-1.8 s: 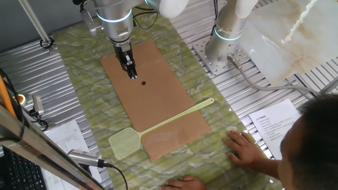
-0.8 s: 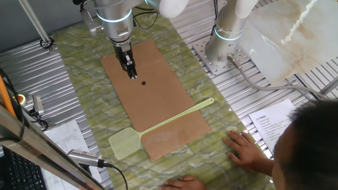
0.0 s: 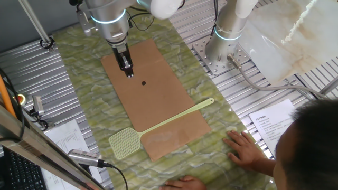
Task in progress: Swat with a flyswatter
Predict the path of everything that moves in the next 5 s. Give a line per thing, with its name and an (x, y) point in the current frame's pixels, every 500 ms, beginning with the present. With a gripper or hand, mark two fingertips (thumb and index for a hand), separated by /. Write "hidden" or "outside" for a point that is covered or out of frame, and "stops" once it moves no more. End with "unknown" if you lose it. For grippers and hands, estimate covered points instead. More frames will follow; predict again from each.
hand on the right: (229, 154)/(223, 139) (229, 154)/(223, 139) (229, 154)/(223, 139) (229, 154)/(223, 139) (229, 154)/(223, 139) (229, 154)/(223, 139) (229, 154)/(223, 139) (230, 154)/(224, 139) (220, 136)/(215, 123) (206, 120)/(202, 109) (199, 113)/(195, 103)
gripper: (130, 77)/(124, 65) (130, 75)/(128, 71) (133, 83)/(133, 83) (134, 84)/(134, 84) (135, 84)/(135, 84) (147, 93)/(147, 93) (156, 104)/(156, 104) (157, 105)/(157, 105) (156, 104)/(156, 104) (167, 111)/(166, 109) (174, 119)/(172, 115)

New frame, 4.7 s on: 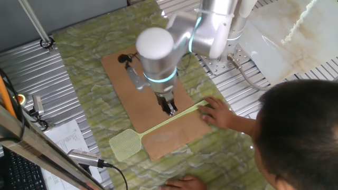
light green flyswatter: (153, 129) (148, 120) (143, 110) (141, 102) (141, 99) (145, 109) (148, 114) (149, 113) (147, 108) stops
hand on the right: (202, 117)/(199, 107) (196, 110)/(193, 100) (191, 103)/(187, 93) (195, 101)/(188, 94) (198, 102)/(189, 97) (204, 110)/(194, 105) (208, 115)/(198, 109) (208, 115)/(198, 109) (205, 112)/(196, 106) stops
gripper: (170, 115)/(168, 111) (174, 120)/(172, 116) (166, 110)/(164, 106) (157, 107)/(155, 103) (168, 106)/(165, 103) (164, 104)/(162, 101) (166, 108)/(163, 103) (175, 116)/(171, 109) (179, 118)/(176, 110) (175, 106)/(171, 99) (175, 107)/(173, 102)

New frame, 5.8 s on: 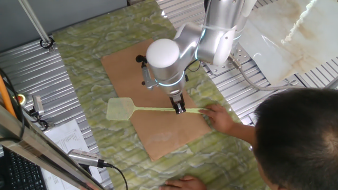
light green flyswatter: (150, 109) (149, 111) (147, 112) (147, 114) (146, 116) (145, 119) (144, 125) (143, 127) (147, 127) (151, 124) (154, 113)
hand on the right: (209, 117)/(199, 111) (208, 115)/(198, 109) (207, 113)/(197, 108) (214, 116)/(208, 106) (224, 130)/(221, 116) (237, 155)/(235, 140) (237, 155)/(235, 140) (237, 155)/(235, 140) (237, 155)/(235, 140) (237, 155)/(235, 140) outside
gripper: (181, 112)/(179, 106) (178, 111)/(177, 109) (181, 116)/(178, 109) (178, 109)/(177, 107) (177, 104)/(176, 102) (177, 100)/(176, 99) (171, 97)/(169, 95) (163, 89)/(161, 88) (160, 86)/(157, 86) (159, 85)/(157, 85) (154, 75)/(152, 75)

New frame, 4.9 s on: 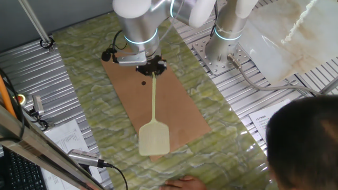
light green flyswatter: (154, 116) (154, 103) (154, 100) (156, 106) (157, 102) (158, 95) (158, 89) (157, 86) (162, 76) (159, 67) (156, 66)
hand on the right: outside (252, 175)/(255, 164) (238, 151)/(237, 136) stops
gripper: (155, 77)/(153, 77) (149, 66)/(147, 66) (149, 65)/(146, 65) (153, 72)/(150, 72) (149, 65)/(147, 66) (145, 58)/(142, 59) (144, 58)/(142, 59) (145, 57)/(143, 58) (144, 49)/(142, 50) (137, 45)/(136, 46) (138, 45)/(136, 46)

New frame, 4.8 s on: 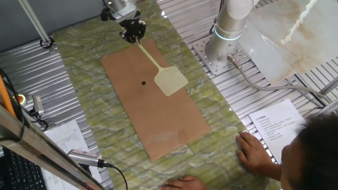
light green flyswatter: (159, 66) (151, 66) (145, 63) (142, 60) (141, 62) (134, 62) (128, 62) (126, 61) (130, 61) (136, 62) (137, 61)
gripper: (138, 44)/(137, 45) (134, 41)/(132, 42) (126, 38)/(124, 39) (123, 36)/(121, 37) (123, 34)/(121, 35) (124, 33)/(121, 34) (124, 34)/(122, 34) (125, 34)/(123, 34) (126, 33)/(124, 34) stops

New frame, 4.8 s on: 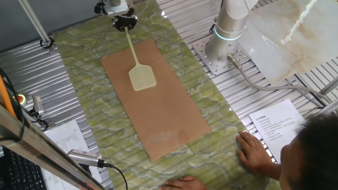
light green flyswatter: (136, 61) (137, 61) (143, 63) (140, 59) (136, 55) (132, 55) (132, 52) (132, 49) (131, 50) (131, 52) (130, 53)
gripper: (128, 34)/(126, 35) (128, 35)/(126, 35) (131, 37)/(129, 37) (132, 33)/(130, 34) (125, 30)/(124, 30) (123, 30)/(121, 30) (123, 30)/(121, 30) (121, 32)/(119, 32) (119, 33)/(117, 34) stops

